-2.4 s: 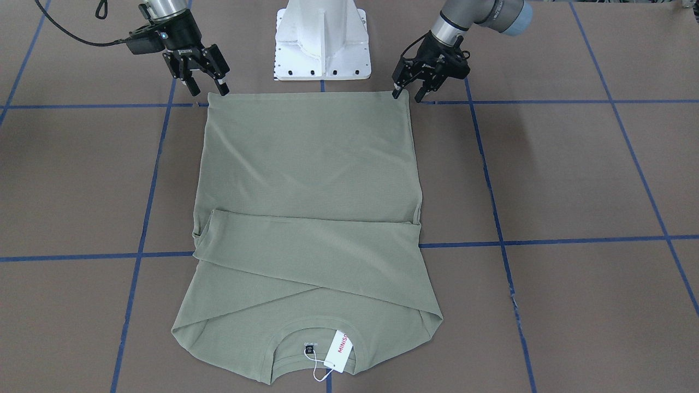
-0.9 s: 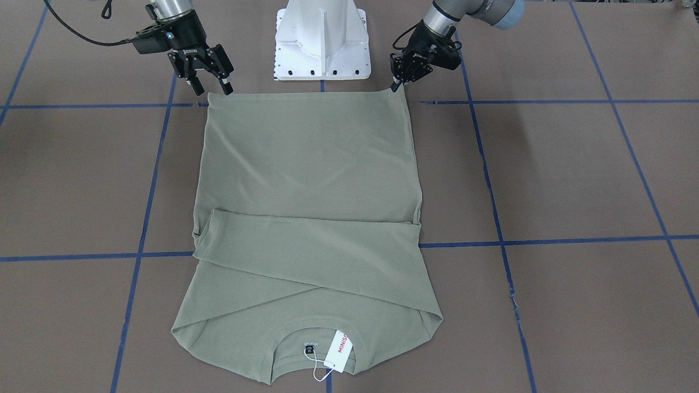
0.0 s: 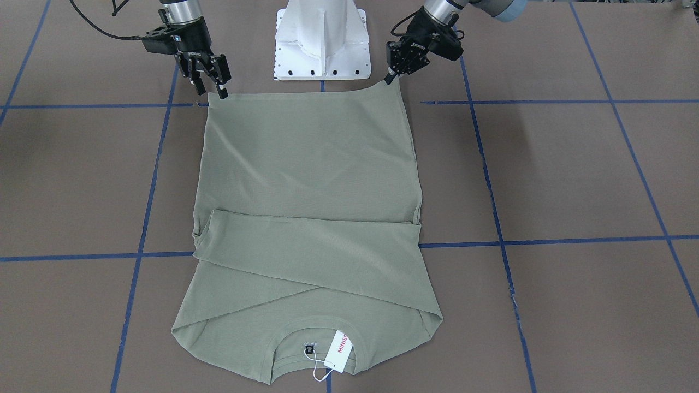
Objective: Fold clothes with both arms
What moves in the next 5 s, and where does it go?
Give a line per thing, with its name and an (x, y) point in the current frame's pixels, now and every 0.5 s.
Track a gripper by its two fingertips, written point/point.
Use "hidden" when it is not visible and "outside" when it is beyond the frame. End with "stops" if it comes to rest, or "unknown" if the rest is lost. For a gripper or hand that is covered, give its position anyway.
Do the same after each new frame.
olive green shirt: (309, 236) (309, 236) (309, 236) (309, 236) (309, 236) (309, 236) (309, 236) (309, 235) (310, 231) (314, 219) (318, 208)
robot's left gripper: (386, 84)/(385, 84) (386, 84)/(385, 84) (386, 84)/(385, 84) (386, 84)/(385, 83) (385, 83)/(385, 83) (386, 84)/(385, 83) (386, 84)/(385, 83) (385, 80)/(384, 80) (384, 54)/(383, 54) outside (385, 70)/(384, 70)
robot's right gripper: (224, 99)/(203, 95) (224, 100)/(205, 97) (218, 102)/(212, 101) (212, 101)/(212, 101) (216, 100)/(199, 96) (229, 101)/(202, 95) (229, 104)/(212, 100) (215, 98)/(214, 98) (208, 73)/(207, 73) (200, 31)/(199, 31) (219, 83)/(218, 82)

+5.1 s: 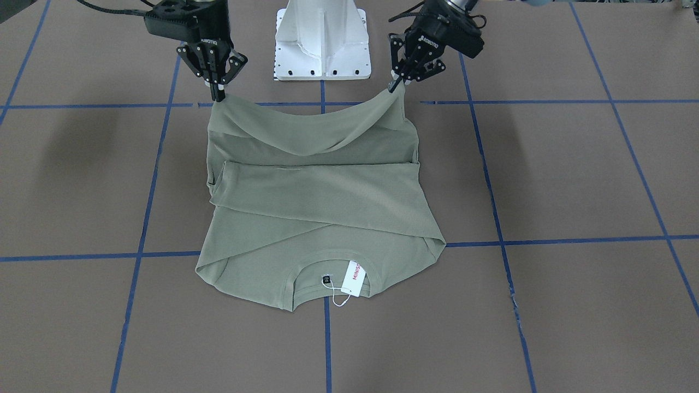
olive green shirt: (319, 205) (320, 215) (321, 220) (322, 222) (322, 223) (322, 223) (322, 223) (322, 223) (334, 229) (347, 236) (359, 243)
robot's left gripper: (390, 90)/(389, 89) (424, 167)/(423, 167) (440, 238)/(439, 238) (438, 254)/(437, 254) (444, 243)/(419, 239) (458, 191)/(422, 181) (439, 166)/(411, 157) (426, 157)/(402, 151) (414, 155)/(410, 154) (430, 163)/(429, 163) (480, 231)/(478, 230)
robot's right gripper: (220, 98)/(219, 98) (206, 167)/(205, 167) (204, 248)/(203, 247) (194, 271)/(193, 271) (211, 270)/(187, 263) (225, 259)/(183, 249) (227, 258)/(185, 248) (227, 258)/(185, 248) (227, 258)/(185, 248) (228, 258)/(186, 248) (232, 255)/(190, 246)

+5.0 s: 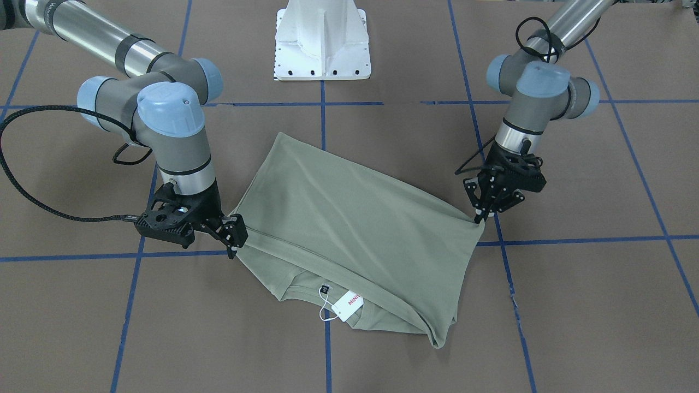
olive green shirt: (358, 242) (370, 256) (382, 270) (394, 284) (395, 286) (395, 286) (395, 286) (390, 280) (360, 252) (338, 229) (324, 213)
robot's left gripper: (477, 223)/(475, 223) (512, 315)/(511, 315) (530, 348)/(523, 347) (530, 314)/(487, 303) (522, 304)/(478, 293) (519, 302)/(476, 290) (521, 300)/(478, 289) (519, 298)/(476, 287) (510, 294)/(469, 283) stops
robot's right gripper: (231, 256)/(189, 246) (243, 249)/(201, 240) (259, 240)/(218, 232) (300, 242)/(262, 234) (308, 244)/(282, 238) (299, 241)/(279, 237) (294, 240)/(291, 239) (294, 236)/(293, 236) (283, 180)/(282, 180) (262, 134)/(262, 134) (259, 121)/(253, 121)

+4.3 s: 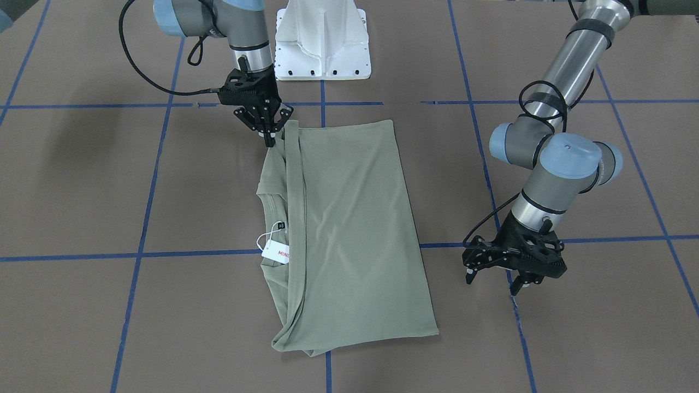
olive green shirt: (345, 238) (331, 220) (324, 213) (324, 213) (324, 213) (324, 213) (324, 213) (324, 212) (320, 210) stops
robot's left gripper: (509, 294)/(468, 283) (508, 294)/(467, 283) (507, 293)/(466, 282) (506, 292)/(465, 281) (506, 291)/(465, 280) (505, 290)/(464, 280) (504, 290)/(463, 279) (504, 290)/(463, 279) (503, 289)/(463, 279) (503, 287)/(463, 276) (488, 276)/(449, 266)
robot's right gripper: (272, 148)/(272, 148) (256, 125)/(255, 125) (272, 121)/(252, 121) (291, 116)/(256, 117) (284, 112)/(257, 115) (283, 109)/(262, 112) (274, 111)/(274, 111) (267, 111)/(267, 111) (254, 108)/(254, 108) (261, 102)/(253, 100) (286, 99)/(255, 97)

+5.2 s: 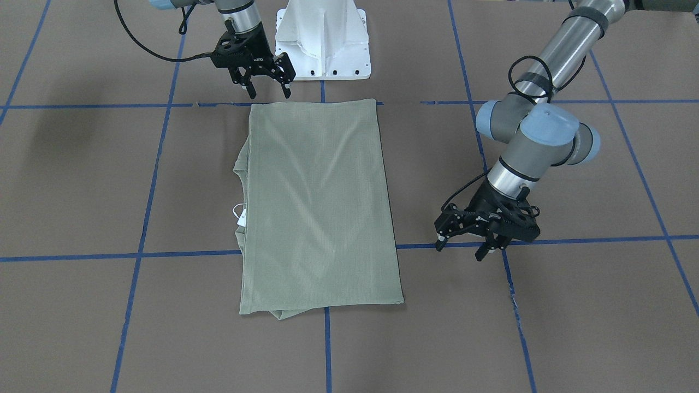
robot's left gripper: (465, 242)/(429, 232) (424, 140)/(394, 130) (393, 103)/(371, 103) (381, 104)/(364, 106) (375, 104)/(358, 107) (369, 106)/(357, 107) (361, 107)/(360, 107) stops
robot's right gripper: (286, 98)/(255, 100) (261, 105)/(235, 108) (252, 113)/(228, 114) (251, 114)/(228, 115) (251, 115)/(227, 115) (250, 116)/(227, 116) (252, 118)/(229, 116) (278, 115)/(254, 108) (291, 115)/(268, 106) (290, 116)/(267, 108) (284, 119)/(270, 113)

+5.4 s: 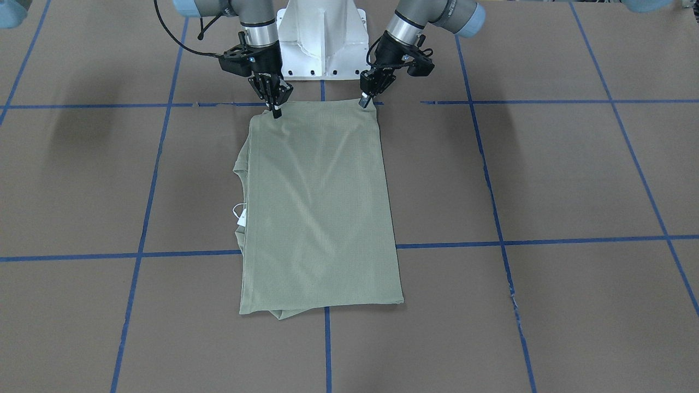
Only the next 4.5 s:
olive green shirt: (318, 209) (317, 175) (316, 142) (316, 155) (317, 172) (317, 178) (317, 180) (317, 183) stops
robot's left gripper: (361, 107)/(361, 107) (358, 89)/(357, 89) (363, 25)/(362, 24) (352, 77)/(351, 77) (369, 138)/(368, 138) (378, 174)/(377, 174) (378, 185)/(377, 185) (376, 190)/(374, 191) (381, 196)/(379, 196) (390, 197)/(375, 197)
robot's right gripper: (278, 118)/(276, 118) (278, 103)/(277, 103) (269, 50)/(267, 49) (269, 80)/(268, 80) (277, 138)/(275, 137) (273, 158)/(271, 158) (285, 181)/(283, 180) (285, 199)/(283, 199) (279, 204)/(277, 203) (284, 210)/(267, 202)

